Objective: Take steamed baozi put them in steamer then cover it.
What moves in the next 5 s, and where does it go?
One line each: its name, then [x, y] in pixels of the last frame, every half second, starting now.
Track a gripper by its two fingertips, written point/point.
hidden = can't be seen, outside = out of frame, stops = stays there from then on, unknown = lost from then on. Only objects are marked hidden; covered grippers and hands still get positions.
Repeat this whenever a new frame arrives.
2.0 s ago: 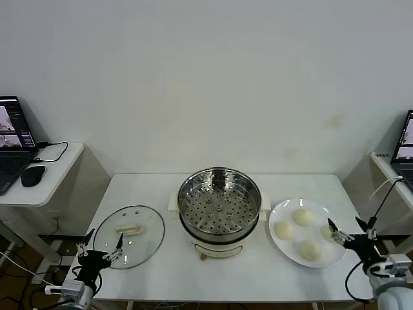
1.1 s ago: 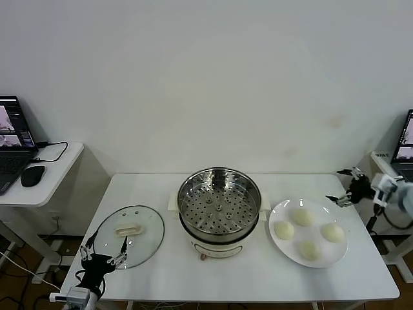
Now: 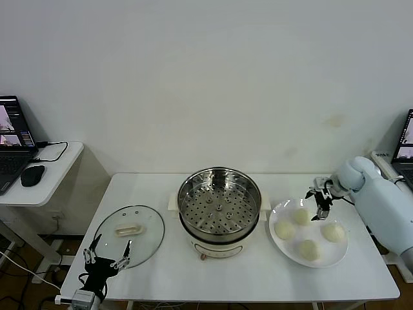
white steamed baozi: [303, 217] [303, 217] [303, 217] [303, 217] [304, 212] [291, 181] [257, 154] [231, 160] [220, 171] [216, 179] [215, 183]
robot's left gripper: [102, 236]/[130, 242] [102, 239]/[130, 245] [103, 241]/[130, 247] [104, 242]/[131, 248] [105, 241]/[133, 247] [104, 239]/[132, 245] [95, 238]/[124, 243] [94, 243]/[123, 247] [94, 247]/[123, 251] [97, 247]/[126, 251] [98, 249]/[127, 253]
robot's right gripper: [306, 203]/[311, 223] [302, 207]/[307, 227] [305, 209]/[309, 229] [304, 211]/[307, 226] [304, 204]/[307, 217] [284, 164]/[287, 178] [242, 149]/[250, 162] [221, 162]/[235, 170] [211, 175]/[227, 178] [209, 183]/[224, 187] [207, 186]/[223, 191]

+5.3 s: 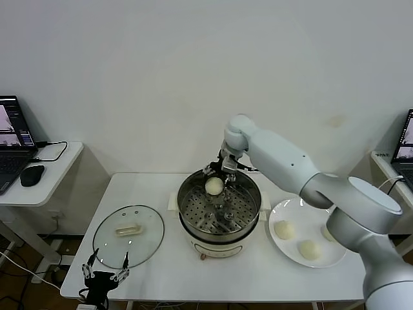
white steamed baozi: [284, 230] [284, 230] [284, 230] [284, 230] [284, 230] [284, 230] [284, 230] [285, 229] [285, 228] [276, 211] [261, 184]
robot's left gripper: [100, 249]/[128, 253] [100, 249]/[129, 253] [104, 249]/[133, 254] [107, 253]/[135, 258] [106, 256]/[135, 261] [107, 256]/[135, 261] [108, 257]/[136, 261] [109, 258]/[137, 262] [109, 258]/[137, 263] [110, 253]/[138, 257] [109, 247]/[137, 252]
robot's right gripper: [208, 179]/[229, 187] [224, 159]/[243, 176] [280, 170]/[289, 194] [302, 200]/[307, 223] [295, 214]/[300, 237] [285, 218]/[288, 240] [283, 222]/[287, 243] [284, 221]/[288, 243] [287, 224]/[289, 238] [290, 200]/[293, 214] [257, 175]/[260, 190]

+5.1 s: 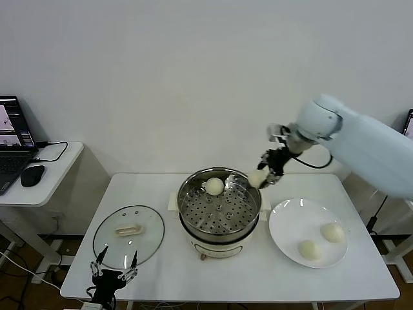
white steamed baozi: [257, 178] [225, 186] [202, 194] [197, 204] stops
robot's left gripper: [109, 248]/[137, 252] [107, 247]/[136, 251] [108, 244]/[136, 248] [109, 244]/[137, 247] [109, 244]/[138, 247] [111, 244]/[140, 249] [113, 247]/[141, 251] [113, 250]/[142, 255] [113, 251]/[142, 256] [115, 252]/[143, 257] [117, 253]/[145, 257]
robot's right gripper: [249, 175]/[252, 190] [215, 182]/[217, 196] [201, 194]/[203, 207] [198, 202]/[200, 215] [197, 195]/[201, 216] [225, 180]/[231, 202] [280, 190]/[288, 214] [307, 215]/[315, 240] [317, 234]/[325, 258] [313, 239]/[320, 263] [310, 240]/[316, 263]

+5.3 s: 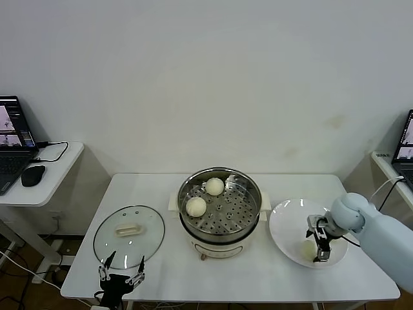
white steamed baozi: [310, 250] [312, 245] [306, 222] [273, 185] [237, 176] [225, 187] [222, 204] [219, 216] [216, 221] stops
robot's left gripper: [117, 252]/[145, 257] [118, 252]/[146, 257] [117, 246]/[145, 250] [109, 243]/[138, 246] [108, 244]/[137, 246] [107, 243]/[136, 245] [107, 242]/[136, 243] [107, 242]/[136, 243] [108, 242]/[137, 243] [110, 241]/[139, 243] [113, 243]/[142, 246]
robot's right gripper: [309, 240]/[314, 263] [312, 241]/[316, 258] [308, 211]/[311, 226] [264, 172]/[270, 187] [224, 174]/[238, 186] [218, 191]/[236, 196] [214, 210]/[232, 210] [211, 223]/[228, 222] [206, 225]/[227, 224] [209, 199]/[234, 205] [254, 171]/[270, 193]

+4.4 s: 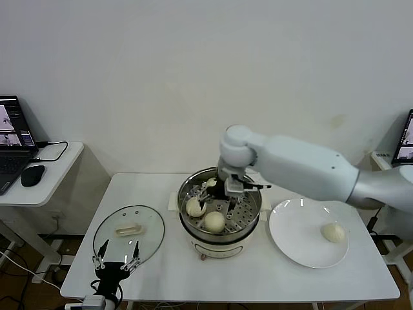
white steamed baozi: [333, 232] [333, 232] [333, 232] [333, 232] [333, 232] [333, 232] [333, 232] [333, 230] [331, 224] [330, 219] [311, 210]
robot's left gripper: [110, 241]/[139, 242] [112, 243]/[141, 245] [116, 245]/[145, 249] [116, 244]/[145, 248] [116, 245]/[145, 249] [116, 246]/[145, 250] [117, 246]/[146, 249] [117, 247]/[146, 250] [117, 247]/[146, 251] [117, 246]/[146, 250] [111, 245]/[140, 249]
robot's right gripper: [205, 206]/[231, 211] [241, 174]/[260, 194] [300, 181]/[307, 205] [321, 208]/[326, 232] [326, 216]/[331, 239] [329, 217]/[334, 239] [333, 221]/[338, 242] [332, 223]/[337, 245] [333, 226]/[337, 243] [333, 219]/[336, 235] [304, 188]/[306, 204]

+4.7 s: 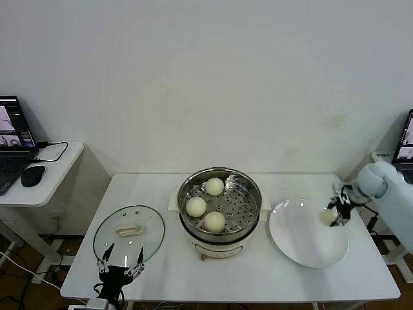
white steamed baozi: [330, 216] [298, 205] [266, 194] [239, 187] [237, 197] [237, 201] stops
robot's left gripper: [115, 245]/[143, 248] [108, 244]/[137, 248] [109, 240]/[138, 245] [107, 237]/[136, 241] [108, 237]/[137, 241] [108, 238]/[137, 242] [110, 239]/[139, 243] [111, 241]/[140, 244] [106, 235]/[136, 238] [103, 227]/[133, 233] [112, 220]/[130, 235]
robot's right gripper: [328, 209]/[330, 225] [285, 178]/[287, 195] [254, 174]/[256, 190] [239, 184]/[242, 199] [239, 194]/[242, 209] [238, 193]/[241, 211] [242, 178]/[244, 200] [262, 144]/[252, 167] [310, 140]/[287, 153] [335, 198]/[310, 198] [343, 220]/[318, 216]

